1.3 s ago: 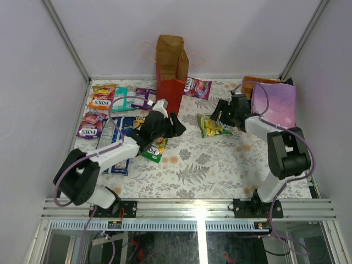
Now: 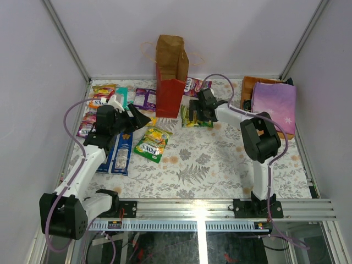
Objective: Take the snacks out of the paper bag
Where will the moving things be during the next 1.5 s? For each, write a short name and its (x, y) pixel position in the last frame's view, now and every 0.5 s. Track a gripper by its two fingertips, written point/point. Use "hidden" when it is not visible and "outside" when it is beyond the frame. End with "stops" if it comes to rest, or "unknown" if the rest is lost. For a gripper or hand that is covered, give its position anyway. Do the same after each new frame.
robot's left gripper: (141, 123)/(152, 119) (129, 115)/(145, 110) (116, 114)/(134, 109) (108, 116)/(127, 110)
robot's right gripper: (191, 119)/(208, 120) (194, 111)/(212, 112) (217, 123)/(236, 124) (222, 126)/(241, 128)

